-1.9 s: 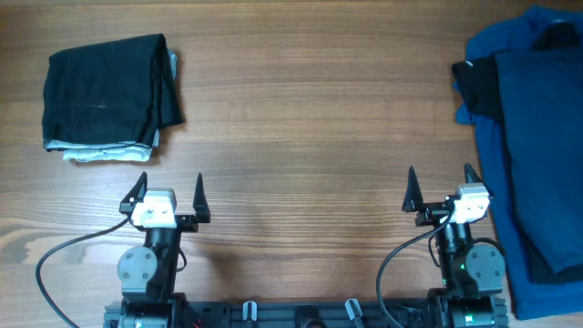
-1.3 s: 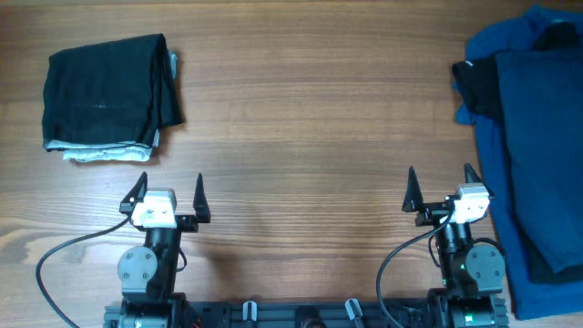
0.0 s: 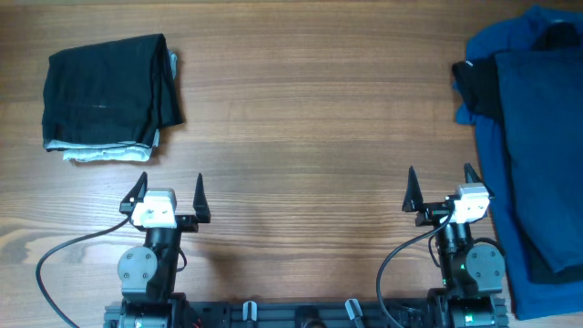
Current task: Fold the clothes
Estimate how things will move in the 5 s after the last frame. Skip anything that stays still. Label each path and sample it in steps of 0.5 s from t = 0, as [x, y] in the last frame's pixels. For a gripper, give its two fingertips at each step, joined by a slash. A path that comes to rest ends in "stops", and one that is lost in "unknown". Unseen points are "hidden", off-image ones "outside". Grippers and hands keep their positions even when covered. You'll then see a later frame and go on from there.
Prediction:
robot's right gripper: [413, 168]/[464, 164] [414, 167]/[465, 163] [413, 166]/[462, 163] [421, 166]/[471, 163] [437, 99]/[493, 103] [463, 62]/[521, 64] [515, 66]/[564, 69] [485, 89]/[520, 90] [488, 84]/[523, 84] [496, 83]/[535, 85] [507, 90]/[539, 92]

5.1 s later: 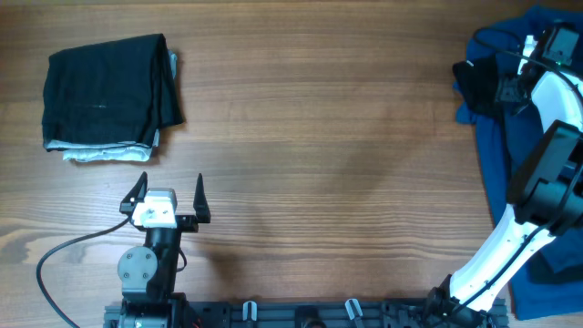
dark blue shorts: [548, 153] [548, 153] [554, 148] [446, 114] [363, 116] [359, 117] [340, 125] [312, 140] [312, 140] [315, 144] [321, 152]
robot's right gripper: [506, 90]/[537, 92] [506, 95]/[523, 96] [531, 81]/[532, 81] [362, 58]/[366, 57] [252, 114]/[256, 112] [269, 91]/[270, 90] [242, 129]/[242, 129] [228, 159]/[231, 158] [304, 144]/[310, 143] [322, 170]/[324, 170] [324, 179]/[327, 178]

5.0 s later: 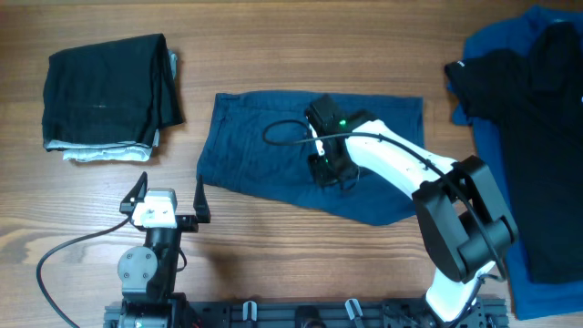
robot's left gripper: [145, 173]/[196, 174] [145, 173]/[196, 174] [145, 173]/[196, 174] [145, 173]/[196, 174] [145, 173]/[196, 174] [145, 173]/[196, 174] [145, 173]/[196, 174] [145, 173]/[196, 174] [145, 173]/[196, 174] [148, 165]/[200, 170] [158, 80]/[211, 89]
robot's right gripper: [324, 179]/[327, 178] [305, 151]/[311, 149] [344, 141]/[370, 137] [360, 132]/[402, 131] [354, 103]/[395, 102] [354, 102]/[395, 102] [354, 102]/[395, 102] [354, 102]/[395, 102] [354, 102]/[395, 102] [353, 98]/[394, 98] [355, 98]/[396, 96]

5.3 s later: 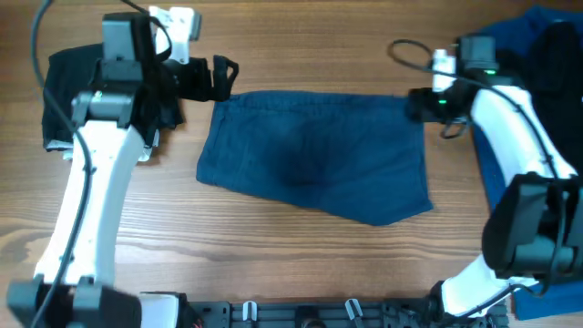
robot's left gripper: [190, 61]/[234, 68] [201, 76]/[242, 80] [201, 83]/[241, 86] [203, 88]/[243, 88] [212, 112]/[239, 110] [213, 106]/[235, 109] [212, 107]/[230, 107] [206, 109]/[230, 105] [205, 105]/[232, 109] [229, 100]/[245, 120] [233, 100]/[245, 118]
robot's right gripper: [407, 112]/[443, 111] [405, 109]/[424, 101] [393, 114]/[410, 102] [400, 112]/[401, 112] stops

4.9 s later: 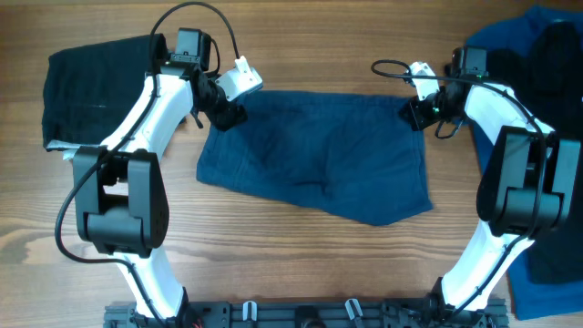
dark blue shorts: [321, 152] [321, 152] [320, 151] [320, 150] [319, 150] [318, 151] [319, 147] [321, 135] [322, 125] stops
robot's left gripper: [233, 100]/[245, 118] [234, 102]/[246, 124] [235, 110]/[245, 128] [240, 118]/[240, 118] [238, 108]/[238, 108] [238, 118]/[238, 118] [239, 121]/[239, 121] [243, 94]/[243, 94] stops
robot's right gripper: [400, 113]/[401, 113] [400, 112]/[401, 112] [400, 111]/[401, 111] [401, 111]/[401, 111] [405, 122]/[406, 122] [397, 142]/[397, 142] [398, 130]/[398, 130] [395, 97]/[396, 97] [400, 94]/[412, 93] [405, 102]/[424, 101] [398, 116]/[399, 116]

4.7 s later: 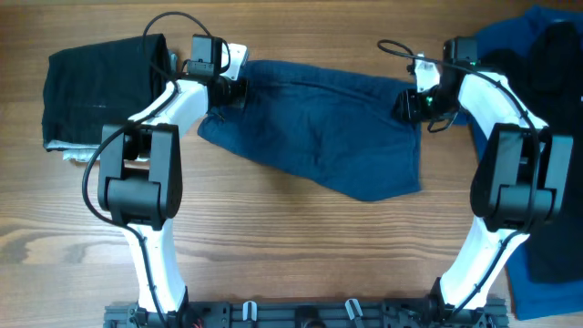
dark blue shorts: [322, 125] [320, 127] [317, 133] [320, 120] [322, 107] [322, 90] [313, 84] [313, 86] [308, 101] [303, 115] [302, 132]
robot's left gripper: [242, 91]/[244, 91] [241, 94]/[241, 94] [236, 109]/[236, 109] [236, 104]/[236, 104] [242, 72]/[242, 72] [242, 51]/[242, 51] [224, 61]/[225, 61] [212, 99]/[212, 99] [207, 125]/[207, 125] [207, 169]/[207, 169] [186, 202]/[225, 195]
robot's right gripper: [392, 114]/[410, 113] [399, 118]/[399, 118] [398, 133]/[398, 133] [392, 115]/[392, 115] [393, 83]/[393, 83] [402, 55]/[402, 56] [406, 70]/[407, 70] [411, 110]/[411, 110] [401, 133]/[401, 133] [402, 177]/[403, 177] [391, 195]/[404, 198]

